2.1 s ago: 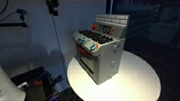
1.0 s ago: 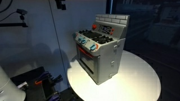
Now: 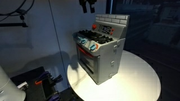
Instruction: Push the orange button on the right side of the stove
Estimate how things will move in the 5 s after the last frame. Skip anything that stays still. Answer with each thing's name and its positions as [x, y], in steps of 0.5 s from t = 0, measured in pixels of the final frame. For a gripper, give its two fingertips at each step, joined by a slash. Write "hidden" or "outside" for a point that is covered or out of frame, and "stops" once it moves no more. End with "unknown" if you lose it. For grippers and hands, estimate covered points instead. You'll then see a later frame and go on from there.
black robot gripper: [85, 13]/[93, 13] [94, 16]/[102, 16] [96, 15]/[104, 16] [98, 17]/[106, 18] [100, 20]/[109, 21] [104, 23]/[112, 25] [107, 25]/[115, 28] [107, 26]/[116, 29] [108, 27]/[116, 31] [109, 28]/[117, 32] [109, 29]/[117, 33]

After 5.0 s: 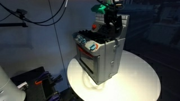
black robot gripper: [109, 29]/[117, 33] [109, 29]/[117, 33] [109, 29]/[117, 33] [110, 30]/[118, 34] [110, 31]/[119, 35] [111, 31]/[119, 35] [111, 32]/[119, 36] [111, 32]/[119, 36] [109, 31]/[117, 35] [101, 30]/[109, 34] [89, 27]/[97, 31]

